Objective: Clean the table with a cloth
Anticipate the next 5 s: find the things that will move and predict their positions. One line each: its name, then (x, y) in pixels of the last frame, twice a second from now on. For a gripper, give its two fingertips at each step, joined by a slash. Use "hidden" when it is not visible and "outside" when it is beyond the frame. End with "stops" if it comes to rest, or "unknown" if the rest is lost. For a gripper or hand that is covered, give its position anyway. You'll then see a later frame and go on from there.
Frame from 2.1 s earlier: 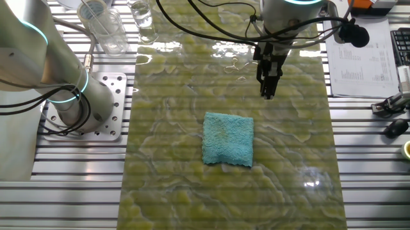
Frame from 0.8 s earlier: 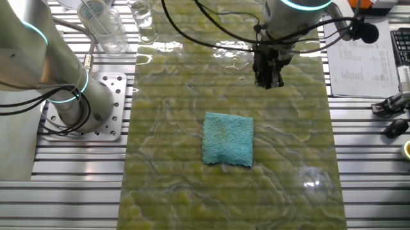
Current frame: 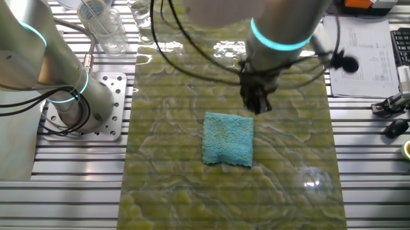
gripper: (246, 108)/(246, 108) (243, 120)/(243, 120) (236, 122)/(242, 130) (227, 125)/(241, 140) (221, 124)/(242, 142) (219, 123)/(240, 142) (221, 124)/(238, 141) (221, 121)/(238, 143) (213, 125)/(230, 146) stops

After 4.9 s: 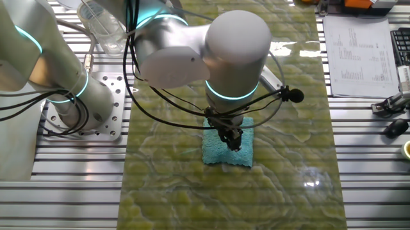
gripper: (213, 125)/(229, 146) (214, 125)/(229, 146) (214, 128)/(228, 149) (214, 130)/(229, 151) (215, 128)/(230, 150) (215, 127)/(230, 148) (216, 127)/(231, 148) (216, 127)/(231, 147) (218, 129)/(229, 145) (221, 134)/(225, 139) (223, 135)/(224, 137)

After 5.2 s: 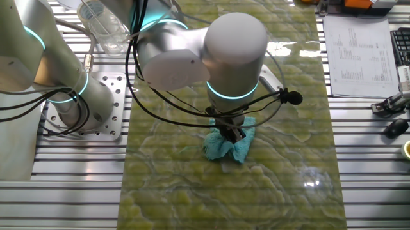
turquoise cloth: (230, 137) (232, 134) (233, 131) (235, 127) (235, 120) (234, 112) (235, 107) (236, 102) stops
gripper: (224, 135)/(225, 137) (226, 133)/(227, 135) (228, 128)/(229, 130) (229, 124)/(230, 126) (229, 115)/(230, 117) (229, 107)/(230, 109) (230, 101)/(231, 103) (232, 96)/(233, 98) stops

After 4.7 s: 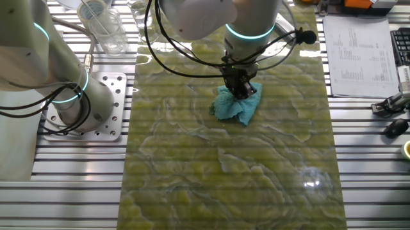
turquoise cloth: (238, 102) (238, 99) (237, 95) (237, 92) (236, 89) (237, 85) (237, 81) (236, 79) (236, 77) (236, 74) (235, 72)
gripper: (233, 96)/(234, 98) (233, 95)/(234, 96) (232, 90)/(233, 92) (231, 87)/(233, 89) (232, 85)/(233, 86) (232, 80)/(234, 81) (233, 76)/(234, 77) (232, 72)/(234, 74) (232, 70)/(233, 72) (232, 69)/(233, 71) (231, 65)/(232, 67)

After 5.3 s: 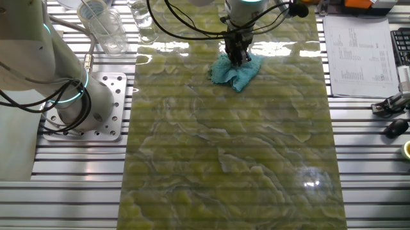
turquoise cloth: (235, 70) (236, 70) (237, 70) (240, 71) (243, 73) (246, 75) (248, 78) (249, 79) (249, 80) (250, 84) (251, 88)
gripper: (231, 63)/(232, 65) (231, 64)/(232, 66) (233, 65)/(234, 67) (237, 67)/(238, 68) (240, 68)/(241, 70) (243, 72)/(244, 74) (245, 77)/(246, 79) (245, 73)/(246, 75) (246, 76)/(248, 78) (248, 81)/(249, 83) (249, 86)/(250, 87)

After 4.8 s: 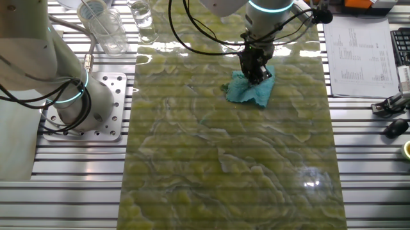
turquoise cloth: (250, 86) (252, 91) (252, 95) (252, 100) (252, 98) (252, 97) (251, 96) (249, 95) (247, 93) (243, 90) (239, 86)
gripper: (249, 84)/(250, 86) (250, 91)/(251, 93) (250, 96)/(252, 98) (250, 95)/(252, 97) (250, 89)/(251, 91) (249, 89)/(251, 91) (250, 89)/(251, 91) (250, 88)/(251, 90) (246, 87)/(247, 89) (238, 85)/(240, 87) (234, 78)/(236, 80)

